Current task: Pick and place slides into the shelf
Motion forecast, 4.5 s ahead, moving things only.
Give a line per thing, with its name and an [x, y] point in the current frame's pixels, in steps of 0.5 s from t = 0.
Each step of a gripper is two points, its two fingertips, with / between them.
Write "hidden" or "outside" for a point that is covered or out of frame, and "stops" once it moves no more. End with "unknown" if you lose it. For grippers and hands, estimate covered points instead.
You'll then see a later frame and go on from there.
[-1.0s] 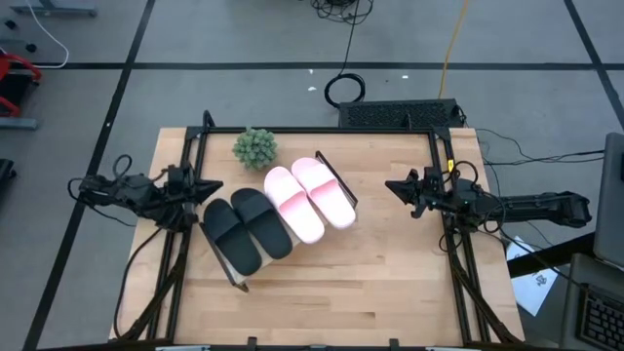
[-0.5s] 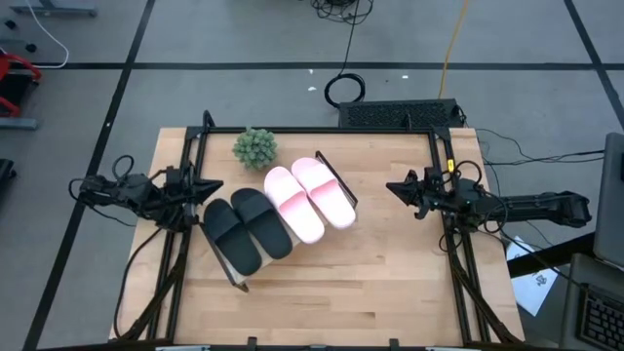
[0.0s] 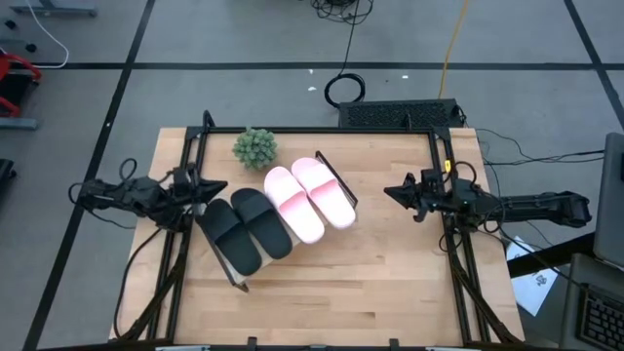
robot's left gripper: [230, 185]/[230, 185] [227, 174]/[227, 174] [225, 170]/[225, 170] stops

